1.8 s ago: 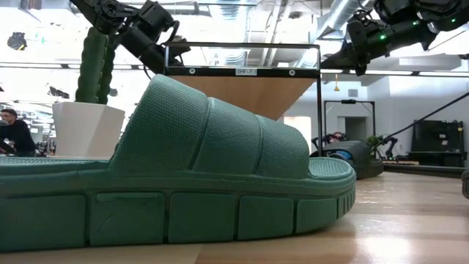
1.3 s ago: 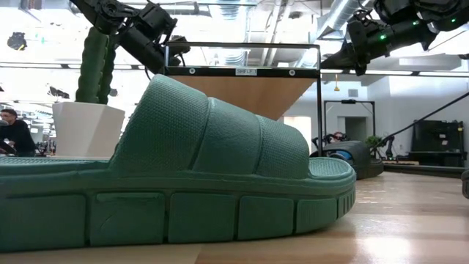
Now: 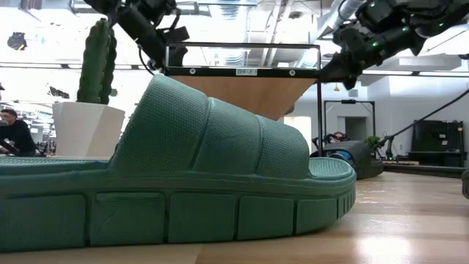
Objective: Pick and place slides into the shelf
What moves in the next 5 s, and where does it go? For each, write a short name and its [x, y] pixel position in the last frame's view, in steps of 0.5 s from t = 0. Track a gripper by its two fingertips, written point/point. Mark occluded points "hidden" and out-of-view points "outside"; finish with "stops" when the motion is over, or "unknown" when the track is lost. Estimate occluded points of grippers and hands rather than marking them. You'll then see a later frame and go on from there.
robot's left gripper: [189, 84]/[189, 84] [192, 73]/[192, 73] [193, 73]/[193, 73] [194, 72]/[194, 72] [176, 41]/[176, 41] outside outside outside outside outside outside
robot's right gripper: [311, 80]/[311, 80] [296, 94]/[296, 94] [288, 105]/[288, 105] [289, 105]/[289, 105] [315, 44]/[315, 44] [332, 28]/[332, 28] [345, 32]/[345, 32] [375, 33]/[375, 33] [398, 19]/[398, 19] [407, 25]/[407, 25] [407, 26]/[407, 26]

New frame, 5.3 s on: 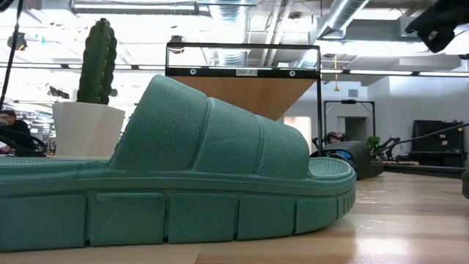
green slide sandal: [165, 175] [165, 175] [168, 174] [173, 174] [183, 175] [183, 174] [183, 169] hidden hidden hidden [198, 1]
robot's right gripper: [410, 29]/[410, 29] [417, 37]/[417, 37] stops

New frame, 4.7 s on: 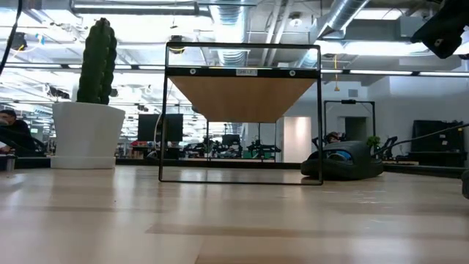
green slide sandal: hidden [198, 1] [221, 18] [244, 35] [249, 53] [248, 68] [244, 80] [243, 90] [243, 92] [243, 95] [243, 97]
robot's left gripper: outside [156, 4]/[156, 2] [180, 27]/[180, 26] [195, 49]/[196, 48] [192, 61]/[193, 60] [197, 81]/[198, 80] [191, 88]/[191, 87] [194, 97]/[195, 97] [194, 98]/[195, 97] [192, 100]/[198, 94] [190, 100]/[200, 88]
robot's right gripper: [414, 39]/[414, 39] [414, 39]/[414, 39] [412, 45]/[412, 45] [414, 52]/[414, 52] [423, 60]/[423, 60] stops

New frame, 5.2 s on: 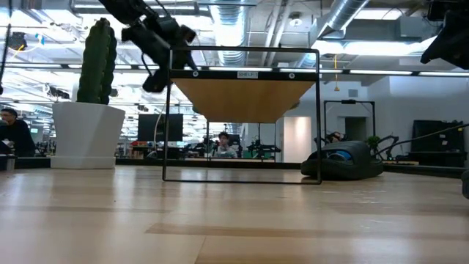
robot's left gripper: [190, 87]/[198, 73] [166, 19]/[171, 3] [140, 6]/outside [161, 23]/[161, 23] [183, 48]/[183, 48] [184, 78]/[184, 78] [188, 94]/[188, 94] [188, 93]/[188, 93] [188, 93]/[188, 93] [188, 97]/[188, 97] [190, 96]/[190, 96]
robot's right gripper: [423, 59]/[423, 59] [404, 44]/[404, 44] [371, 58]/[371, 58] [324, 68]/[324, 68] [325, 59]/[325, 59] [332, 45]/[332, 45] [332, 45]/[332, 45] [333, 47]/[333, 47] [333, 49]/[333, 49] stops

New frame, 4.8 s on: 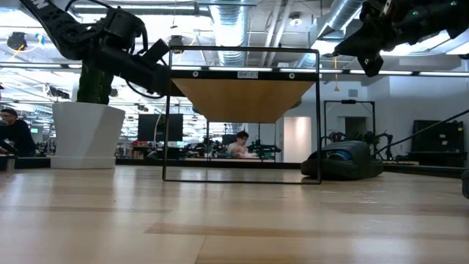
robot's left gripper: [191, 95]/[191, 95] [185, 103]/[185, 103] [179, 73]/[179, 73] [178, 60]/[178, 60] [178, 60]/[178, 60] [178, 62]/[178, 62] [181, 58]/[181, 58] [184, 35]/[184, 35] [185, 11]/[185, 11] [183, 6]/[183, 6] [183, 8]/[183, 8]
robot's right gripper: [334, 51]/[334, 51] [333, 55]/[333, 55] [310, 77]/[310, 77] [297, 94]/[297, 94] [285, 93]/[285, 93] [286, 95]/[286, 95] [311, 48]/[311, 48] [363, 85]/[363, 85] [375, 123]/[375, 123] [368, 152]/[376, 154] [363, 179]/[372, 180]

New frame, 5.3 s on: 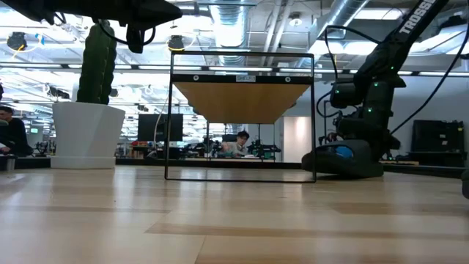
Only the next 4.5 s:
black slide sandal: [342, 159] [363, 145] [384, 130] [385, 92] [352, 28] [295, 12] [255, 29] [245, 47] [242, 62] [244, 66]
robot's left gripper: [183, 14]/[183, 14] [183, 16]/[183, 16] [182, 22]/[182, 22] [184, 29]/[184, 29] [180, 5]/[180, 5] outside outside stops
robot's right gripper: [363, 178]/[365, 178] [373, 164]/[374, 164] [402, 141]/[403, 141] [415, 92]/[415, 92] [381, 53]/[381, 54] [328, 37]/[328, 38] [296, 54]/[297, 55] [299, 71]/[300, 72] [292, 85]/[293, 85] [292, 87]/[293, 88]

